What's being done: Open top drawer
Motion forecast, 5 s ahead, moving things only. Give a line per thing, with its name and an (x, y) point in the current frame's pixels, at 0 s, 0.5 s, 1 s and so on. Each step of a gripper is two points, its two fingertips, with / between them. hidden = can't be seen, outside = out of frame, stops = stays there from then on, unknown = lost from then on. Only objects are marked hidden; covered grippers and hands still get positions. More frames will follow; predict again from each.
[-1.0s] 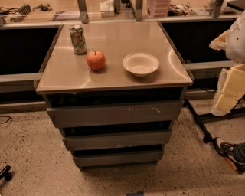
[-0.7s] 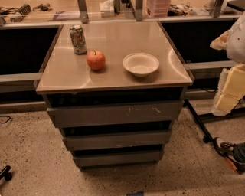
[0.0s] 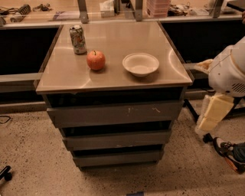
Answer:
robot gripper with yellow fingers: (195, 67)/(199, 132) (179, 79)/(182, 139) (165, 87)/(168, 141) (153, 92)/(155, 139) (153, 94)/(155, 141) (150, 96)/(153, 142) (146, 97)/(149, 140) (142, 97)/(146, 138) (140, 96)/(145, 136) (141, 98)/(146, 138) (142, 101)/(148, 140)

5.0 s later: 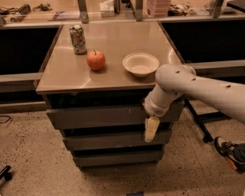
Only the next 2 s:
grey top drawer: (116, 111) (116, 114) (116, 117) (116, 120) (116, 122)
robot gripper with yellow fingers: (142, 101)/(148, 140) (142, 105)/(150, 145) (142, 110)/(152, 151) (143, 115)/(154, 157) (144, 118)/(156, 160)

